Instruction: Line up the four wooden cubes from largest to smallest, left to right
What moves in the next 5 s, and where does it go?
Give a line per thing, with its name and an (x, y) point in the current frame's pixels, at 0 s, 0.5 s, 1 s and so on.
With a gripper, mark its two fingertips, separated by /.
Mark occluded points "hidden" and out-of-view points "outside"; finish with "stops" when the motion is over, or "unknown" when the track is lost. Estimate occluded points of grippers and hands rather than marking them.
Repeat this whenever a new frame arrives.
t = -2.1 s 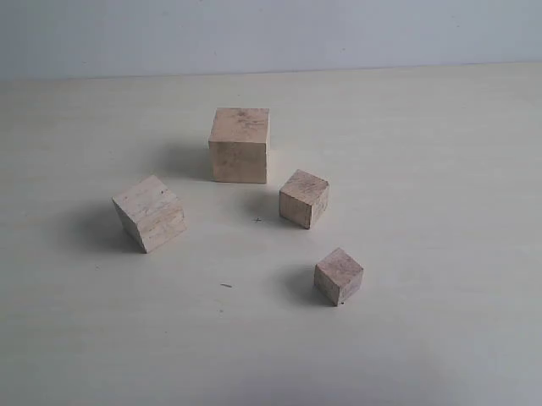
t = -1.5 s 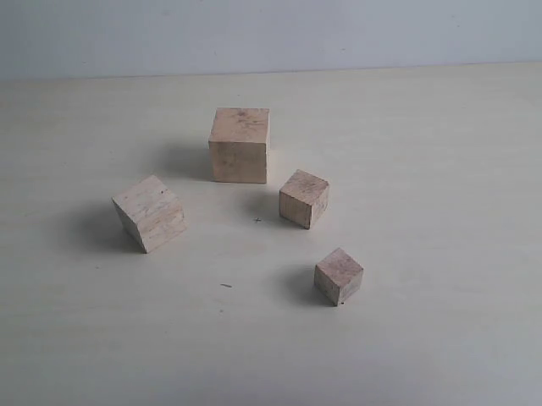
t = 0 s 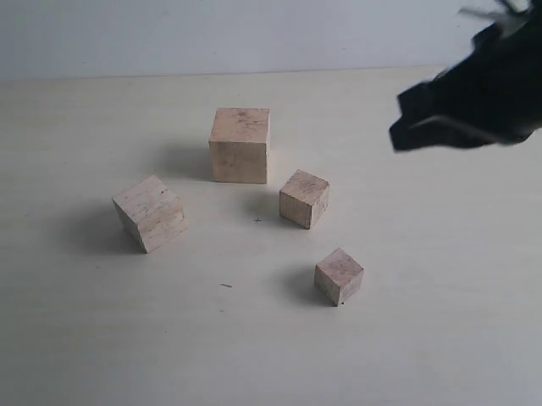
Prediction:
robot's right gripper: (395, 141)/(395, 141) (370, 154)/(370, 154) (384, 85)/(417, 66) (346, 70)/(424, 46) (268, 76)/(331, 73) (258, 88)/(310, 65) (256, 141)/(286, 100) (234, 147)/(258, 108) (227, 143)/(249, 103) (240, 123)/(261, 78) (260, 143)/(278, 105)

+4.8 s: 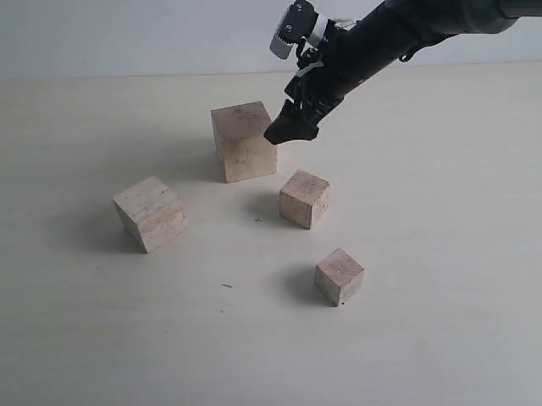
largest wooden cube: (244, 142) (235, 144) (226, 146) (222, 147) (222, 147) (222, 147) (225, 124) (147, 112) (98, 166) (127, 179) (164, 182)
second-largest wooden cube: (150, 213) (150, 213) (150, 213) (150, 213) (150, 213) (150, 213) (150, 213) (150, 213) (157, 213) (195, 205) (223, 201)
robot's right gripper: (271, 136)/(291, 96) (244, 165)/(258, 133) (244, 156)/(253, 118) (231, 129)/(243, 82) (226, 147)/(241, 105) (223, 156)/(237, 116) (220, 129)/(235, 97) (138, 122)/(143, 79) (41, 218)/(53, 156) (121, 196)/(139, 145) (150, 217)/(156, 167)

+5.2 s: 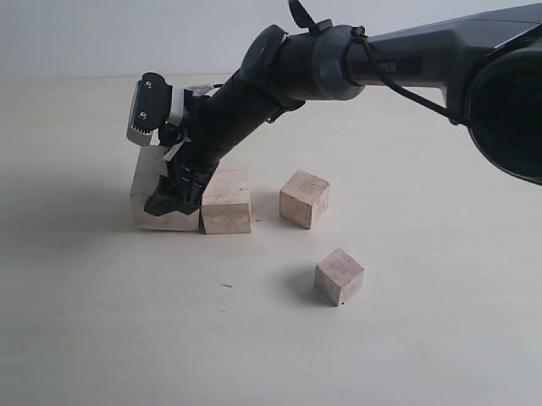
largest wooden cube: (167, 188) (164, 193) (149, 193) (158, 189) stops
robot's right gripper: (150, 210)/(160, 160) (148, 214)/(158, 164) (145, 209)/(160, 156) (163, 206)/(171, 154) (165, 206)/(172, 152) (157, 197)/(168, 136) (206, 170)/(206, 102) (225, 207)/(226, 143) (219, 224)/(218, 160) (218, 226)/(220, 162) (221, 217)/(224, 174)

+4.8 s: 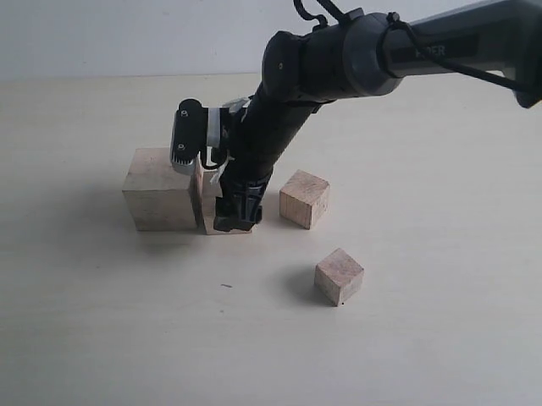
second-largest wooden cube: (227, 202) (223, 195) (220, 190) (217, 190) stops
robot's right gripper: (220, 230)/(225, 173) (217, 209)/(222, 166) (215, 207)/(220, 164) (210, 207)/(216, 164) (210, 207)/(215, 164) (205, 211)/(214, 156) (208, 199)/(217, 143) (245, 169)/(260, 117) (257, 170)/(279, 127) (248, 175)/(272, 134) (248, 163)/(272, 120)

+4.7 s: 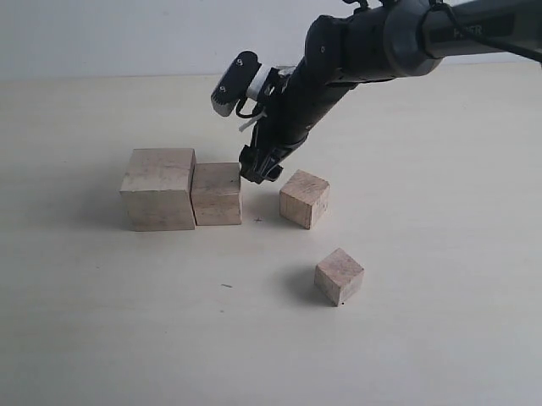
third-largest wooden cube: (304, 199) (304, 199) (304, 199) (304, 199) (301, 197) (295, 192) (286, 190) (275, 193) (264, 195) (259, 196) (258, 197)
robot's right gripper: (248, 175)/(272, 134) (249, 133)/(276, 88) (300, 167)/(325, 121) (289, 183)/(315, 139) (291, 207)/(319, 166) (291, 206)/(311, 179) (291, 207)/(291, 173) (273, 206)/(264, 171) (266, 216)/(260, 181) (261, 214)/(257, 180) (259, 214)/(258, 180)

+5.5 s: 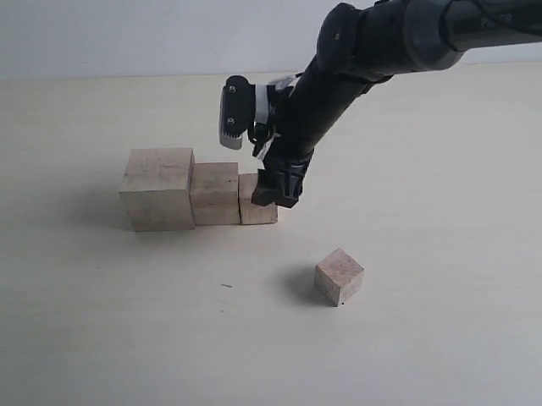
robot's right gripper: (257, 203)/(260, 158) (286, 121)/(305, 90) (295, 172)/(312, 144) (290, 177)/(311, 151) (283, 188)/(306, 165) (280, 190)/(304, 169) (274, 186)/(298, 166) (296, 182)/(320, 160) (288, 192)/(313, 172) (281, 192)/(306, 172) (286, 187)/(311, 167)

